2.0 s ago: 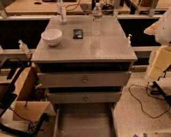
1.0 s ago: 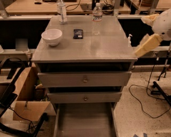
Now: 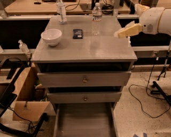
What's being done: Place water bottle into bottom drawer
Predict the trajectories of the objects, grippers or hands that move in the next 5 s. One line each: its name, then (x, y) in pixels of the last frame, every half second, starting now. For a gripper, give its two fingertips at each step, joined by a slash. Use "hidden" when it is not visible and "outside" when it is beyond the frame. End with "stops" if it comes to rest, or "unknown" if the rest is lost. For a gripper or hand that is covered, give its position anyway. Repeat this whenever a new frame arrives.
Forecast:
clear water bottle with red label: (97, 20) (97, 20) (97, 20) (97, 20) (97, 20) (96, 19) (94, 20) (93, 20) (91, 17) (102, 4) (108, 11)
robot gripper with yellow fingers: (115, 36)/(118, 32) (109, 27)/(113, 23) (103, 18)/(107, 15) (96, 12)/(101, 9) (87, 11)/(92, 9) (85, 17)/(90, 14) (86, 19)/(89, 16) (87, 20)/(90, 17) (85, 17)/(88, 15) (97, 4)/(99, 4) (102, 12)/(105, 10)

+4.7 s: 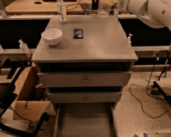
clear water bottle with red label: (105, 0) (109, 16) (112, 33) (112, 50) (105, 69) (98, 89) (94, 95) (86, 103) (80, 109) (75, 114) (73, 114)
robot gripper with yellow fingers: (100, 0)/(103, 0) (103, 18)/(106, 14) (105, 36)/(109, 29) (105, 54)/(110, 45) (98, 73)/(104, 63) (92, 92)/(99, 82) (87, 98)/(95, 89) (80, 104)/(87, 97) (75, 112)/(80, 104) (71, 116)/(76, 109) (68, 116)/(73, 109)

